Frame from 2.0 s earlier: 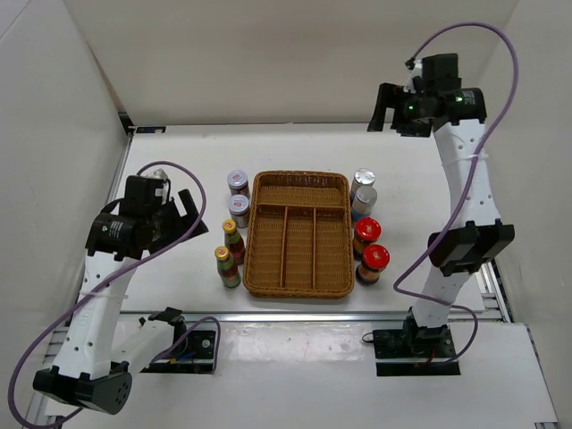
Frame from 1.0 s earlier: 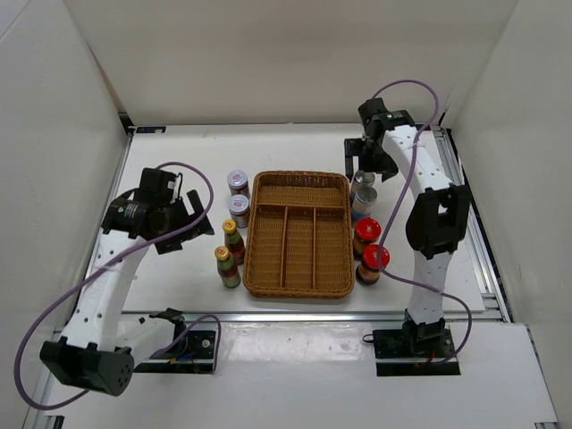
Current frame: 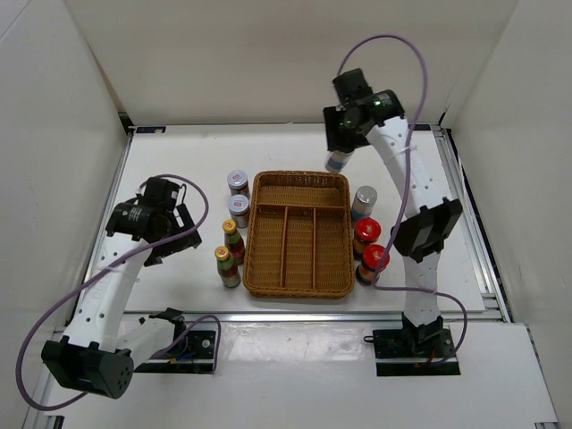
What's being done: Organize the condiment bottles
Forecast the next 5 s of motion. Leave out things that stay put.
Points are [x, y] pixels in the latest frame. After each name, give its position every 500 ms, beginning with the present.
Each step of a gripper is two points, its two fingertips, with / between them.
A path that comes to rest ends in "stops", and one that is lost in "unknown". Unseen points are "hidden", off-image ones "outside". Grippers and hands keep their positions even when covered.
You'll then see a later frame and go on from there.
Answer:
silver-capped blue-label shaker: [339, 157] [317, 185] stops
silver-capped blue-label shaker: [363, 203] [363, 203] [363, 203] [363, 203] [363, 203] [364, 203] [367, 194] [328, 130] [283, 177] [283, 184] [283, 183]
robot's left gripper: [161, 260]/[193, 246] [158, 259]/[190, 245] [158, 263]/[190, 249] [158, 267]/[190, 252] [158, 267]/[190, 252] [158, 269]/[190, 254] [159, 269]/[190, 254] [160, 269]/[191, 255] [165, 270]/[196, 256] stops
robot's right gripper: [332, 149]/[353, 146] [308, 180]/[326, 173] [312, 178]/[342, 169] [379, 183]/[412, 186] [366, 195]/[398, 200] [358, 194]/[386, 199] [363, 193]/[384, 194] [315, 125]/[338, 120] [277, 176]/[295, 166] [268, 177]/[296, 166] [320, 119]/[358, 118]

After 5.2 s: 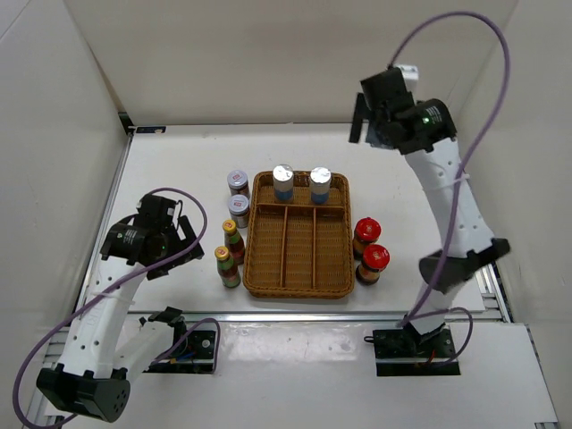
red-lidded sauce jar: [366, 237] [366, 237] [367, 235] [374, 227] [348, 203] [335, 229] stops
red-lidded sauce jar: [372, 264] [372, 264] [372, 264] [372, 264] [372, 264] [372, 264] [372, 264] [373, 264] [373, 260] [360, 247] [343, 255]
robot's right gripper: [361, 137]/[399, 143] [364, 239]/[398, 244] [352, 236]/[384, 239] [364, 234]/[388, 236] [330, 211]/[354, 208] [324, 236]/[351, 232] [351, 235]/[387, 232] [363, 265]/[396, 264] [367, 253]/[393, 256] [352, 244]/[378, 245] [332, 258]/[357, 255]

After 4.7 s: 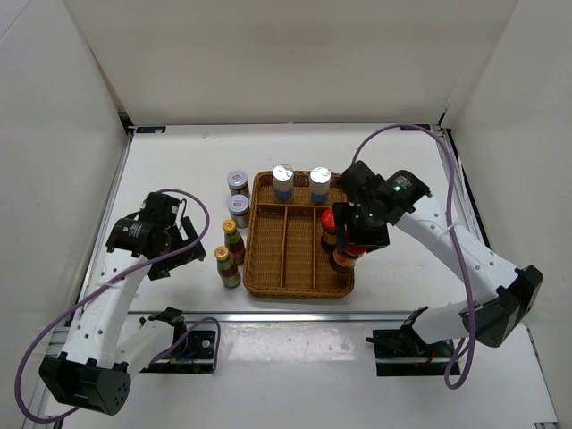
red-lidded sauce jar: [348, 252] [340, 258] [335, 262] stops
yellow-capped sauce bottle: [227, 267] [227, 267] [227, 267] [227, 267] [227, 267] [227, 267] [227, 267] [227, 267] [227, 266] [235, 251] [286, 211]
robot's left gripper: [169, 273]/[200, 258] [169, 273]/[200, 258] [177, 277]/[208, 266] [177, 257]/[207, 249] [185, 247]/[216, 239] [191, 241]/[221, 236] [205, 250]/[235, 250] [207, 258]/[235, 259] [218, 261]/[233, 263] [226, 232]/[242, 233] [278, 196]/[293, 198]
robot's right gripper: [340, 250]/[366, 249] [328, 263]/[352, 260] [326, 248]/[361, 245] [340, 255]/[375, 249] [346, 271]/[379, 263] [343, 274]/[374, 263] [343, 278]/[373, 267] [344, 280]/[375, 269] [344, 280]/[375, 269] [345, 280]/[375, 269] [350, 275]/[381, 265]

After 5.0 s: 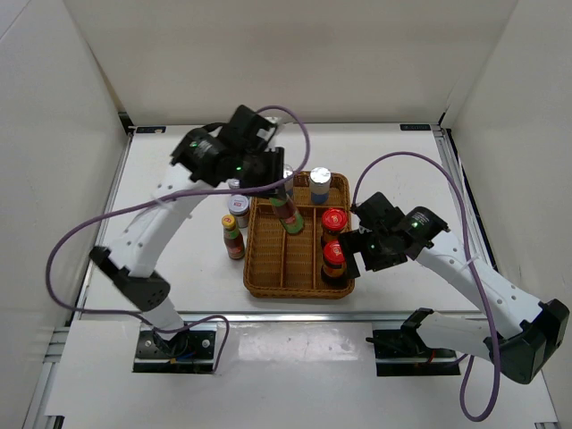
yellow-capped sauce bottle: [285, 211] [295, 215] [298, 217] [298, 215] [298, 214] [298, 214] [298, 214] [298, 214] [298, 214] hidden hidden
yellow-capped sauce bottle: [233, 238] [233, 238] [233, 238] [233, 238] [233, 238] [233, 238] [231, 238] [234, 224] [266, 222] [291, 234] [295, 246]
robot's left gripper: [270, 195]/[286, 196] [288, 204]/[301, 207] [277, 197]/[307, 203] [204, 216]/[240, 215] [207, 231]/[240, 228] [214, 226]/[238, 222] [218, 217]/[231, 215] [219, 211]/[233, 210] [255, 181]/[269, 182] [290, 206]/[303, 209] [285, 220]/[310, 225]

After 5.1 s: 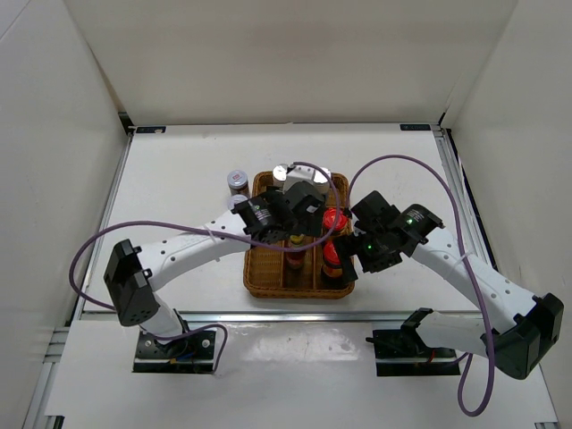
small white-lidded jar: [239, 186] [239, 186] [239, 186] [239, 186] [231, 151] [238, 169] [261, 200] [266, 213] [265, 226] [267, 223] [268, 222]
robot's left gripper: [283, 217]/[315, 223] [238, 151]/[275, 146] [220, 169]/[248, 164] [228, 181]/[252, 177] [222, 160]/[243, 158] [217, 143]/[244, 142] [249, 184]/[272, 185] [256, 202]/[278, 203] [253, 206]/[281, 207] [202, 173]/[232, 166] [216, 202]/[244, 199]

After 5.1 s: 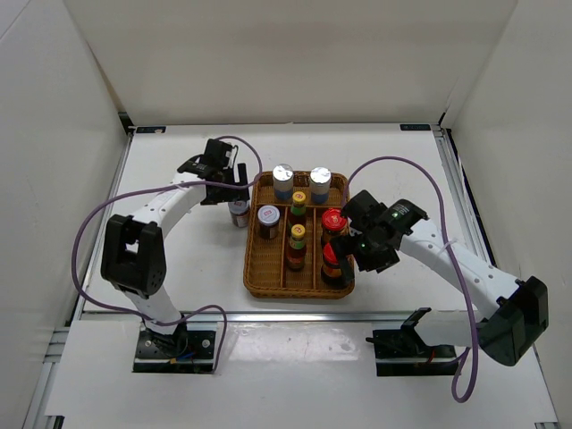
small white-lidded jar: [240, 211] [238, 209] [239, 209] [237, 195] [245, 211] [261, 254] [265, 253] stops
robot's left gripper: [218, 202]/[245, 199] [222, 202]/[249, 199] [226, 202]/[252, 199] [228, 198]/[248, 196] [240, 201]/[264, 200] [251, 244]/[274, 245] [253, 244]/[283, 245] [206, 210]/[238, 202] [144, 203]/[176, 190] [153, 225]/[181, 207] [148, 228]/[177, 213]
robot's right gripper: [345, 281]/[375, 270] [345, 282]/[375, 271] [344, 282]/[374, 271] [344, 282]/[373, 271] [343, 282]/[373, 272] [343, 284]/[373, 273] [343, 284]/[372, 273] [345, 276]/[375, 266] [368, 217]/[405, 206] [417, 177]/[465, 169] [368, 202]/[407, 192]

